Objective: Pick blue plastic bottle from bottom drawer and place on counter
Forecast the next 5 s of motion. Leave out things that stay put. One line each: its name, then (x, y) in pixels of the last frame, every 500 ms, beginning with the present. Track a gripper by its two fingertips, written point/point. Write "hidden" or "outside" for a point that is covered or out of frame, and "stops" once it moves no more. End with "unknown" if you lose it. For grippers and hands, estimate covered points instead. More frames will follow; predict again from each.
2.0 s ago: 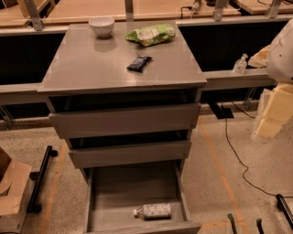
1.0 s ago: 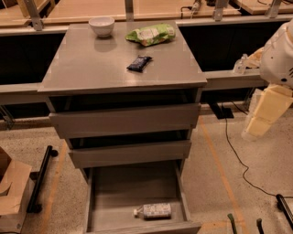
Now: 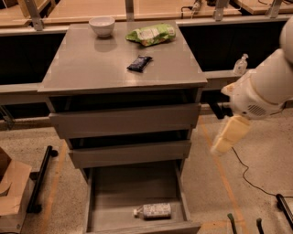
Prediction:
robot gripper: (216, 153)/(222, 91) (197, 157)/(205, 103) (191, 164)/(200, 113) (183, 178)/(191, 134) (179, 184)/(188, 142) (175, 186)/(184, 147) (169, 190)/(177, 154) (163, 193)/(172, 160) (163, 196)/(172, 163) (161, 198)/(170, 166) (160, 200)/(168, 168)

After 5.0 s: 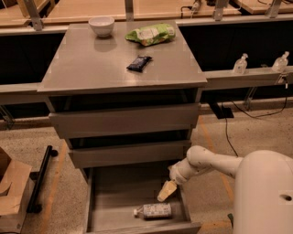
clear plastic bottle with blue-white label: (153, 211) (153, 211) (153, 211) (153, 211) (153, 210) (153, 209) (153, 208) (152, 203) (152, 203) (155, 204) (157, 206)
robot gripper: (160, 200)/(168, 168) (161, 205)/(168, 174) (161, 210)/(166, 181) (161, 211)/(166, 183) (160, 213)/(165, 186) (158, 214)/(163, 189) (156, 215)/(161, 192) (157, 213)/(161, 198) (159, 213)/(163, 200) (162, 215)/(166, 201) (166, 218)/(169, 202)

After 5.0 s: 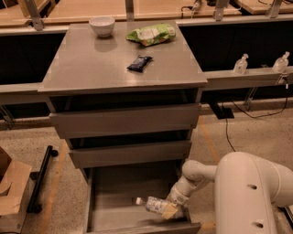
clear plastic bottle with blue-white label: (157, 206) (165, 200) (169, 191) (171, 183) (170, 178) (169, 169) (166, 152) (167, 148) (160, 131) (150, 109) (146, 99)
robot gripper: (166, 218)/(169, 202) (175, 212)/(178, 195) (180, 203)/(183, 185) (182, 195)/(184, 176) (183, 190)/(183, 170) (184, 181)/(183, 159) (185, 164)/(181, 140) (186, 160)/(181, 134) (181, 142)/(174, 116) (173, 118)/(164, 92) (168, 107)/(159, 80)

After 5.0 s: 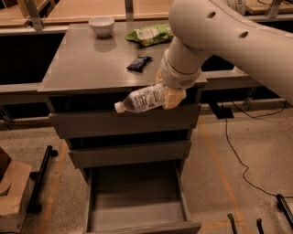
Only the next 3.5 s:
clear plastic bottle with blue-white label: (146, 99) (139, 96) (133, 87) (127, 76) (125, 72) (117, 67) (100, 58) (91, 53)
robot gripper: (168, 107)/(159, 80) (161, 104)/(153, 78) (154, 96)/(147, 71) (147, 85)/(141, 63) (144, 81)/(139, 59) (135, 78)/(131, 55) (118, 68)/(114, 46) (108, 62)/(103, 40)

